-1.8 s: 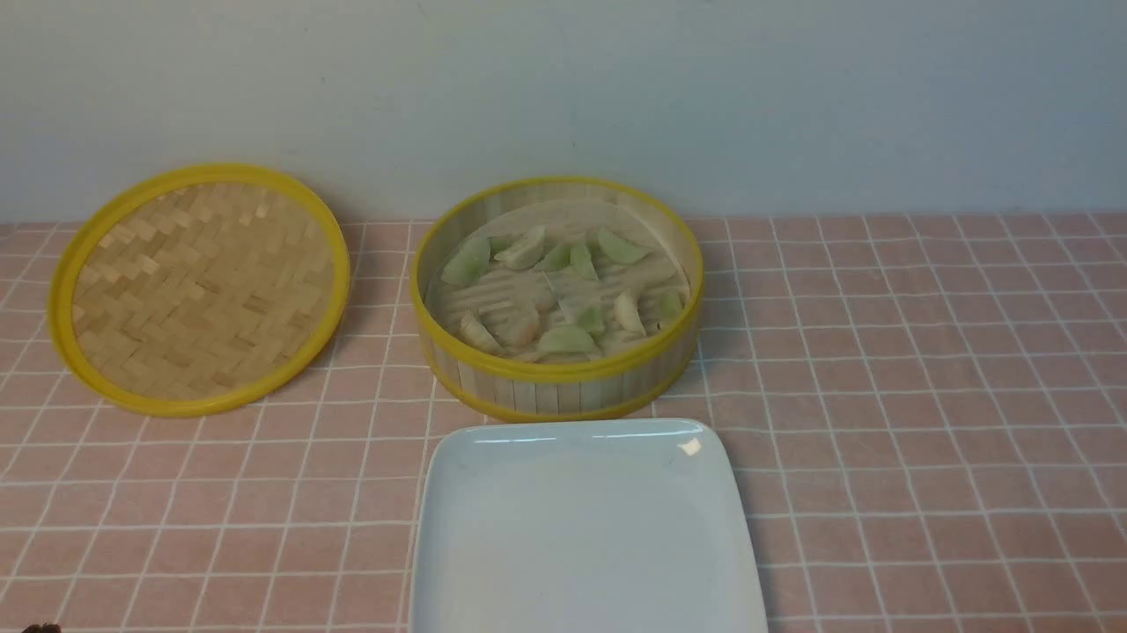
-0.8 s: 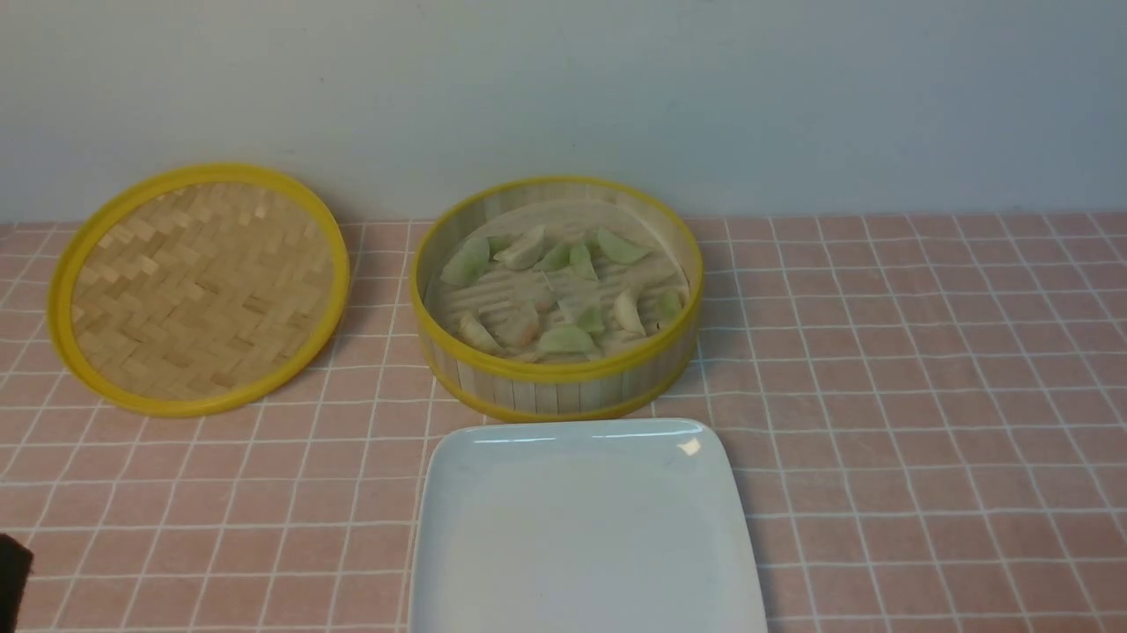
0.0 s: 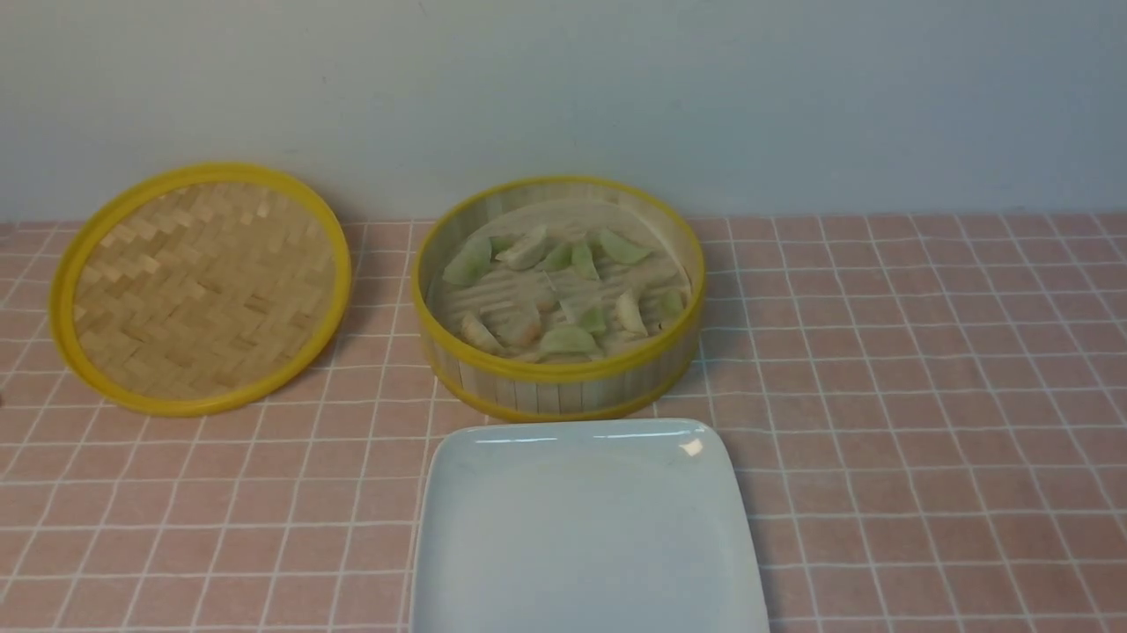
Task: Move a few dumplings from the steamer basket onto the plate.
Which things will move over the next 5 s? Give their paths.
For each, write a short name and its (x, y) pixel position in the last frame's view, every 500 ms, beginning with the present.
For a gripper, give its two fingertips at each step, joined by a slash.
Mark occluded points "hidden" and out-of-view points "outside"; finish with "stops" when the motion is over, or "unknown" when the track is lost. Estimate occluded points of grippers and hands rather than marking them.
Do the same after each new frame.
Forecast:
white dumpling: (477, 332) (477, 332) (477, 332) (479, 332) (478, 333) (472, 334) (472, 334) (472, 331) (480, 335) (487, 383) (505, 515)
robot's left gripper: outside (292, 393)/(292, 393) (448, 268)/(459, 270) (464, 309)/(514, 320) (482, 324)/(494, 326) (497, 206)/(497, 206) (466, 268)/(485, 272) (453, 311)/(496, 322) (492, 334)/(508, 336) (490, 231)/(509, 234) (529, 539)/(548, 549)
robot's right gripper: outside outside outside outside outside outside outside outside outside (1124, 485)/(1125, 484) (1114, 472)/(1117, 471)

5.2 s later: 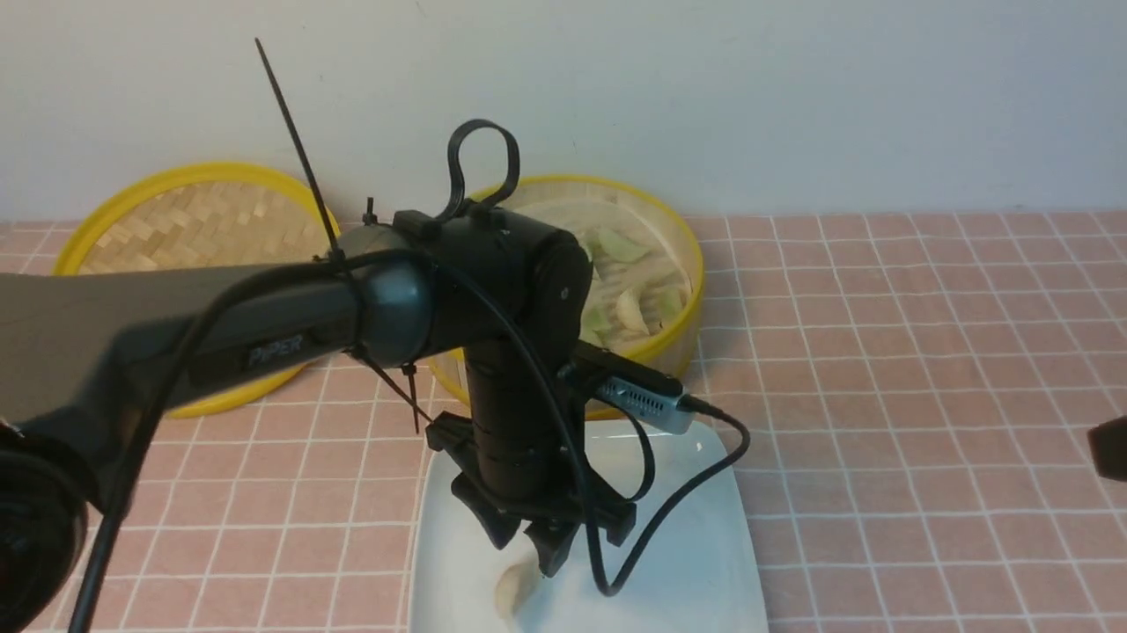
white dumpling: (629, 313) (629, 313) (625, 317) (622, 321) (621, 340) (635, 404) (608, 500) (571, 605) (563, 626) stops
green dumpling: (590, 318) (590, 318) (588, 316) (585, 313) (584, 311) (589, 311) (590, 311) (590, 311) (589, 314) (587, 313) (615, 250)
robot's left gripper: (521, 548)/(556, 568) (517, 415)/(521, 417) (290, 412)/(290, 412) (62, 570)/(62, 570) outside outside outside stops
robot's right gripper: (1111, 458)/(1114, 458) (958, 305)/(960, 304) (738, 204)/(745, 203) (620, 325)/(655, 306) (631, 294)/(643, 288) (630, 300)/(646, 293) (589, 565)/(620, 542) (578, 310)/(638, 270) (577, 286)/(632, 262) (564, 312)/(598, 301) (590, 270)/(625, 258)

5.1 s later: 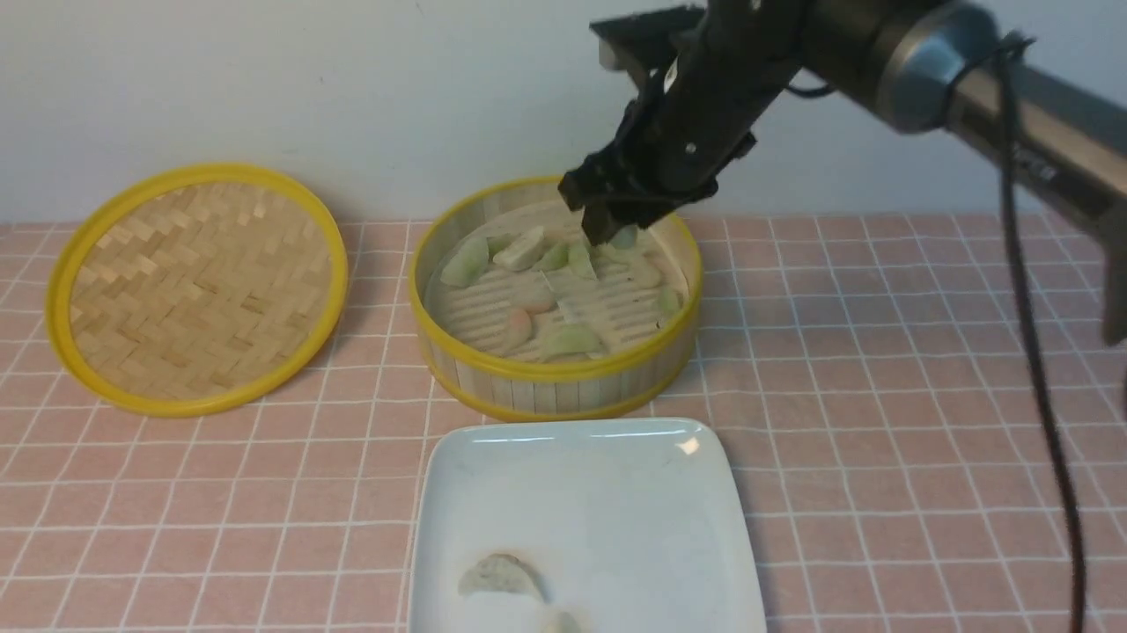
green dumpling: (622, 234) (670, 445) (653, 503) (645, 507) stops
robot's left gripper: outside outside outside outside (36, 429)/(36, 429) (84, 390)/(84, 390) outside outside outside outside outside
robot's right gripper: (594, 232)/(631, 219) (654, 456)/(694, 443) (611, 482)/(677, 469) (722, 329)/(746, 321) outside outside stops

